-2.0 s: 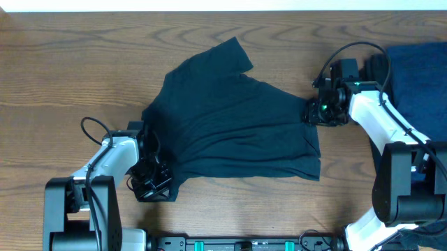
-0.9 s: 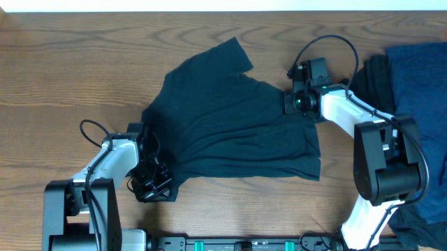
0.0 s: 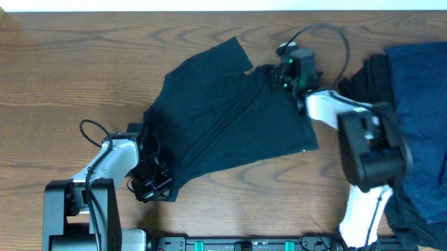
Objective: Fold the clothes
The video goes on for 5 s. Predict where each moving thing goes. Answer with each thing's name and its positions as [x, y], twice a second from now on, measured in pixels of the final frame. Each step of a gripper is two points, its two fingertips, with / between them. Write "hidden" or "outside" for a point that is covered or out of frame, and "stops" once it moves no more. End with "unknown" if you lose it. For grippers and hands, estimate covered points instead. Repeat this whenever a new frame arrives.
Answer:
dark teal T-shirt: [221, 118] [221, 118] [221, 118] [222, 118] [223, 119] [225, 121] [227, 124] stops
robot's left gripper: [169, 196]/[169, 196] [169, 196]/[169, 196] [169, 196]/[169, 196] [169, 196]/[169, 196] [169, 196]/[169, 196] [169, 196]/[169, 196] [166, 188]/[167, 187] [160, 182]/[168, 177] [159, 181]/[169, 175] [157, 179]/[171, 171] [155, 179]/[170, 171]
robot's right gripper: [270, 68]/[277, 67] [321, 70]/[324, 71] [296, 96]/[305, 94] [286, 112]/[294, 108] [308, 113]/[312, 113] [321, 129]/[339, 131] [320, 122]/[351, 127] [323, 144]/[351, 153] [311, 159]/[331, 171] [313, 157]/[328, 166] [312, 161]/[327, 170]

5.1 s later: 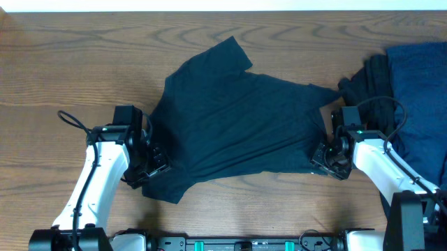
dark teal T-shirt: [227, 125] [227, 125] [227, 125] [227, 125] [227, 125] [222, 123] [218, 121] [214, 119] [211, 118] stops
robot's left gripper: [150, 179]/[170, 169] [152, 168]/[169, 159] [183, 89]/[183, 89] [205, 72]/[205, 72] [194, 69]/[195, 69] [188, 67]/[189, 67] [185, 67]/[185, 67] [154, 63]/[154, 63] [144, 65]/[145, 64] [132, 66]/[133, 66] [132, 58]/[135, 55]
robot's right gripper: [312, 161]/[327, 170] [308, 160]/[330, 173] [304, 141]/[332, 153] [307, 143]/[317, 146] [300, 156]/[300, 156] [301, 163]/[301, 163] stops

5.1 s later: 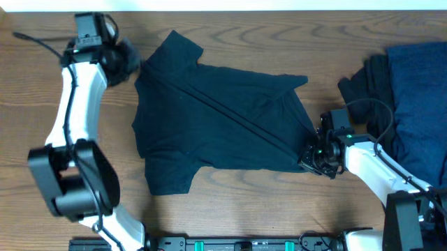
dark teal T-shirt: [210, 118] [210, 118] [211, 119] [216, 126] [224, 133] [228, 135] stops
robot's left gripper: [135, 73]/[136, 73] [172, 145]/[172, 144] [176, 172]/[177, 172] [176, 191]/[177, 190] [171, 194]/[171, 194] [159, 143]/[160, 142] [163, 165]/[164, 165] [167, 195]/[167, 195] [168, 194]/[168, 194] [168, 197]/[169, 197] [169, 197]/[169, 197]
robot's right gripper: [303, 165]/[303, 165] [306, 146]/[306, 146] [311, 138]/[311, 138] [310, 147]/[310, 147] [329, 165]/[329, 165] [330, 113]/[330, 113] [305, 75]/[305, 75] [291, 89]/[291, 89] [285, 90]/[285, 90] [278, 93]/[278, 93] [268, 71]/[268, 70]

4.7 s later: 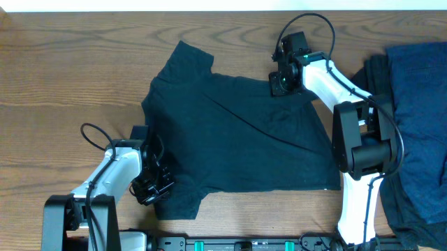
dark teal T-shirt: [228, 135] [229, 132] [230, 129] [230, 127] [230, 127] [234, 127] [240, 126] stops
robot's left gripper: [169, 197]/[169, 197] [169, 197]/[169, 197] [169, 197]/[169, 197] [169, 197]/[169, 197] [169, 197]/[169, 197] [169, 197]/[169, 197] [167, 182]/[168, 181] [173, 161]/[173, 161] [179, 169]/[179, 168] [174, 169]/[182, 167] [171, 167]/[186, 164]
robot's right gripper: [276, 88]/[276, 88] [261, 65]/[266, 64] [274, 49]/[289, 48] [317, 74]/[317, 74] [312, 93]/[312, 93] [324, 100]/[324, 100] [321, 90]/[336, 94] [349, 96]/[368, 104] [337, 152]/[354, 161] [332, 165]/[350, 178] [330, 170]/[349, 184]

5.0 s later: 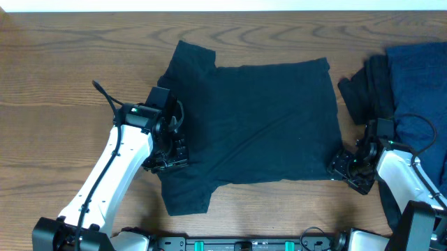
dark teal T-shirt: [241, 126] [241, 126] [241, 126] [241, 126] [241, 126] [241, 126] [237, 131] [238, 132] [239, 119] [239, 114] [239, 110]
robot's left gripper: [171, 167]/[186, 164] [171, 167]/[186, 163] [168, 167]/[184, 163] [159, 202]/[181, 192] [164, 211]/[185, 199] [172, 210]/[187, 200] [176, 213]/[176, 213] [172, 210]/[173, 210] [170, 176]/[171, 176] [174, 147]/[175, 147] [175, 122]/[176, 122]
robot's right gripper: [330, 170]/[349, 184] [334, 172]/[345, 180] [339, 176]/[339, 176] [340, 176]/[340, 176] [340, 176]/[340, 176] [340, 176]/[340, 176] [340, 178]/[340, 178] [344, 182]/[344, 182] [352, 158]/[352, 158] [352, 148]/[352, 148] [353, 137]/[353, 137]

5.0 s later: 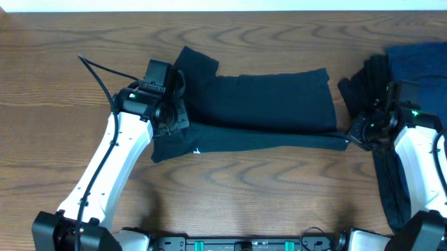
dark teal T-shirt: [239, 110] [239, 109] [239, 109] [239, 109] [239, 109] [239, 109] [239, 109] [239, 109] [239, 109] [245, 113] [252, 118]
robot's left gripper: [175, 122]/[176, 122] [172, 113]/[173, 112] [175, 112]/[176, 112] [164, 111]/[183, 107] [170, 133]/[174, 133] [172, 145]/[175, 144] [172, 148]/[173, 148] [172, 147]/[174, 146] [168, 146]/[170, 146] [165, 149]/[167, 149] [163, 162]/[163, 162]
robot's right gripper: [353, 137]/[353, 137] [340, 126]/[340, 127] [334, 115]/[336, 117] [320, 90]/[340, 100] [327, 127]/[327, 127] [321, 143]/[321, 143] [325, 127]/[325, 127] [327, 129]/[327, 129] [328, 137]/[328, 137] [337, 147]/[337, 147] [342, 156]/[342, 156]

